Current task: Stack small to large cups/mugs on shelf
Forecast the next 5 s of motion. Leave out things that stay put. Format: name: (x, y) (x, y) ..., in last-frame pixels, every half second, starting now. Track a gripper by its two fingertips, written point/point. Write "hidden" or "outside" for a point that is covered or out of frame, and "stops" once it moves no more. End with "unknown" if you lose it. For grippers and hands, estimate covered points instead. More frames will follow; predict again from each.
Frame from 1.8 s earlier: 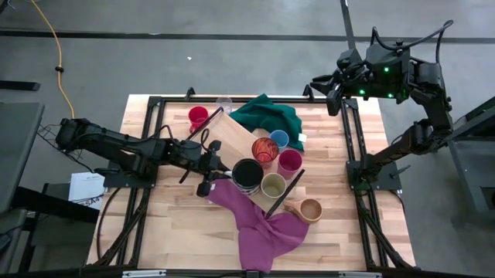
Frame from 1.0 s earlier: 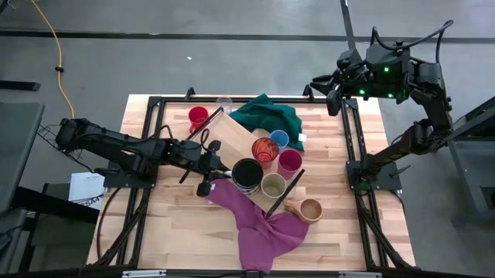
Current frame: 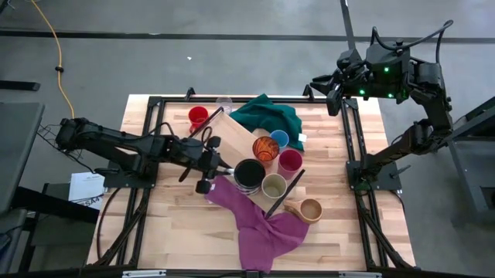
robot's left gripper: (232, 169)/(231, 173) (231, 166)/(230, 170) (230, 165)/(230, 169) (230, 165)/(229, 171) (228, 164)/(227, 171) (212, 149)/(211, 155) (188, 116)/(190, 123) (172, 105)/(175, 110) (176, 95)/(180, 100) (183, 99)/(186, 104) (187, 114)/(188, 118)
robot's right gripper: (310, 85)/(311, 81) (310, 85)/(311, 81) (309, 85)/(311, 81) (309, 85)/(311, 82) (310, 86)/(312, 83) (309, 85)/(311, 81) (300, 76)/(302, 73) (268, 75)/(271, 71) (267, 56)/(269, 54) (283, 62)/(286, 60) (285, 63)/(287, 61)

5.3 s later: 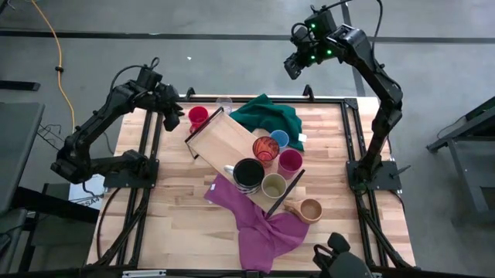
red mug: (198, 119) (198, 119) (198, 119) (198, 119) (198, 119) (198, 119) (197, 120) (197, 104) (198, 95) (203, 105) (212, 123)
robot's left gripper: (183, 110)/(184, 114) (185, 109)/(186, 110) (186, 107)/(188, 108) (188, 109)/(190, 110) (188, 108)/(192, 110) (190, 113)/(193, 114) (191, 113)/(192, 113) (191, 99)/(191, 99) (189, 82)/(189, 82) (194, 96)/(194, 96) (210, 117)/(210, 117)
robot's right gripper: (284, 63)/(286, 61) (283, 64)/(285, 62) (280, 67)/(281, 65) (278, 71)/(279, 69) stops

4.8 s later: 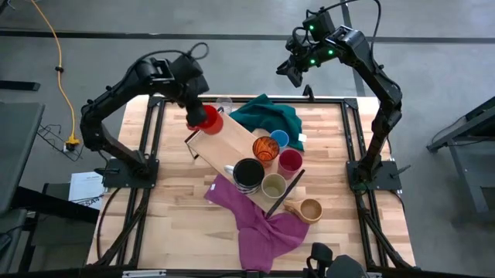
red mug: (208, 120) (218, 127) (228, 135) (235, 140) (236, 139) (228, 146) (226, 149) (225, 153) stops
robot's left gripper: (203, 108)/(203, 108) (219, 126)/(219, 126) (228, 124)/(228, 124) (235, 125)/(235, 125) (234, 125)/(234, 125) (226, 131)/(226, 131) (225, 137)/(225, 137) stops

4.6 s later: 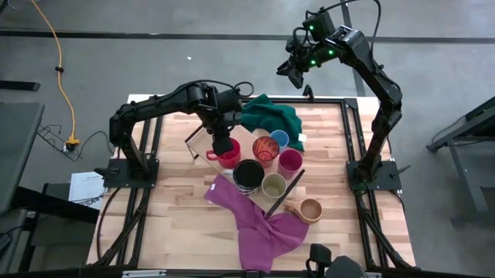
robot's left gripper: (226, 140)/(226, 140) (224, 140)/(224, 140) (224, 140)/(224, 140) (225, 141)/(225, 141) (226, 141)/(226, 143) (227, 141)/(227, 143) (228, 139)/(228, 142) (237, 117)/(238, 121) (247, 74)/(248, 78) (234, 52)/(234, 56) (225, 44)/(226, 48)
robot's right gripper: (276, 73)/(277, 71) (276, 73)/(277, 71) (276, 73)/(277, 71) (277, 74)/(277, 71) (277, 74)/(278, 72) (277, 74)/(278, 72) (277, 74)/(278, 72) (277, 74)/(277, 72) (277, 74)/(277, 72) (279, 95)/(281, 94) (286, 112)/(287, 110)

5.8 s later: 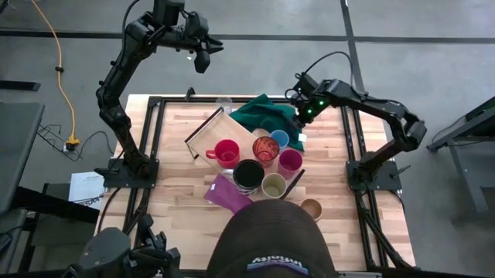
blue plastic cup: (278, 141) (278, 141) (278, 141) (278, 140) (278, 139) (277, 136) (272, 125) (270, 111) (266, 105) (261, 113) (258, 116)
robot's left gripper: (222, 45)/(223, 48) (221, 48)/(222, 51) (221, 48)/(222, 51) (221, 48)/(222, 52) (221, 50)/(221, 53) (221, 50)/(221, 53) (220, 50)/(221, 54) (218, 55)/(219, 59) (214, 65)/(215, 68) (219, 76)/(219, 79) (217, 78)/(218, 81)
robot's right gripper: (291, 127)/(293, 126) (283, 133)/(285, 131) (282, 131)/(285, 130) (282, 131)/(286, 129) (281, 136)/(285, 134) (282, 133)/(282, 133) (277, 118)/(277, 118) (275, 103)/(275, 103) (272, 95)/(272, 95) (266, 104)/(266, 104) (261, 106)/(261, 106)

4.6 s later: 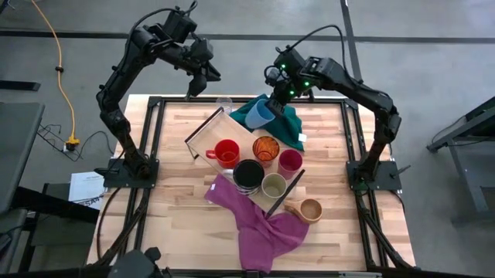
blue plastic cup: (260, 114) (257, 117) (255, 120) (254, 123) (253, 126) (251, 129) stops
robot's left gripper: (219, 77)/(219, 80) (216, 79)/(216, 82) (215, 82)/(215, 85) (218, 88)/(218, 92) (219, 92)/(218, 96) stops
robot's right gripper: (265, 105)/(265, 105) (259, 106)/(259, 106) (258, 110)/(258, 110) (257, 112)/(257, 112) (254, 115)/(254, 115) (251, 119)/(251, 119) (251, 121)/(251, 121) stops

